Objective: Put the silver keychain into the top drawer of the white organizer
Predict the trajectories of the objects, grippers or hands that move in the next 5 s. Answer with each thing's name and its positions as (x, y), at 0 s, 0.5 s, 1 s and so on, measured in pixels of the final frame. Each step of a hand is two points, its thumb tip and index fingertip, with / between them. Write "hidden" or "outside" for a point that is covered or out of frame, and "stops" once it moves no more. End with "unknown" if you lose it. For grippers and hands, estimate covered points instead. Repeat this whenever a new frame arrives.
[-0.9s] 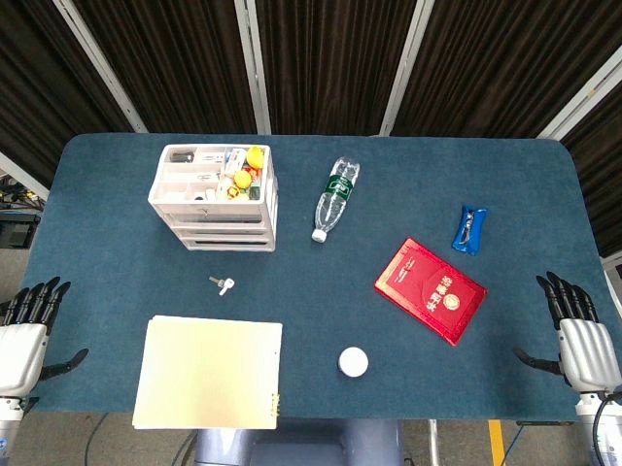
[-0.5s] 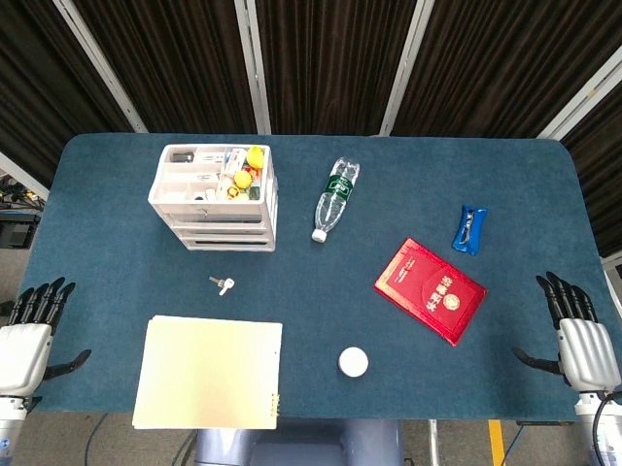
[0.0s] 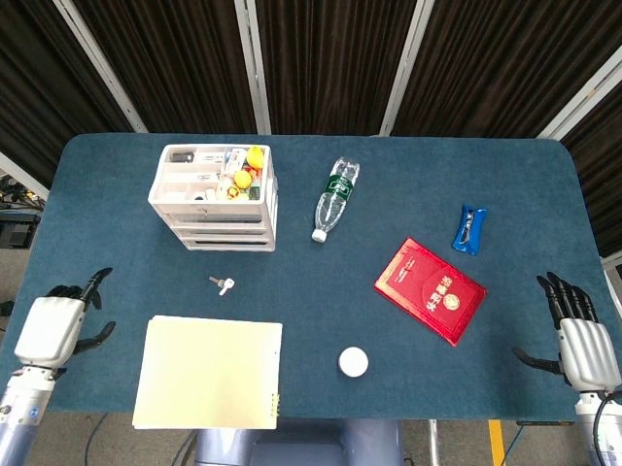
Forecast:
left robot hand: (115, 323)/(111, 269) (178, 295)/(176, 270) (225, 279)/(225, 269) (230, 282)/(229, 270) (228, 283)/(227, 271) (228, 283)/(227, 272) (228, 283)/(227, 274) (227, 283)/(227, 274) (226, 269)/(227, 260) (219, 256)/(220, 244) (205, 242)/(202, 228)

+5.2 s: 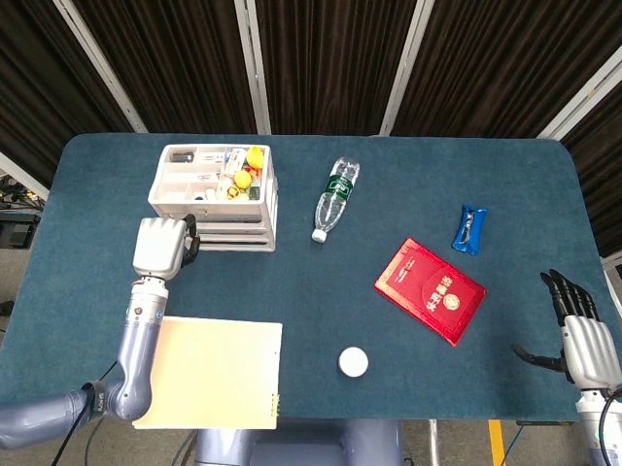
left robot hand: (198, 236)/(193, 221) (203, 226)/(196, 212) (200, 223)/(193, 209) (202, 223)/(195, 209) (208, 225)/(202, 211) (204, 225)/(199, 211) (202, 225)/(196, 210) (205, 224)/(200, 210) (209, 225)/(206, 211) (203, 230)/(201, 211) (191, 243)/(191, 212)

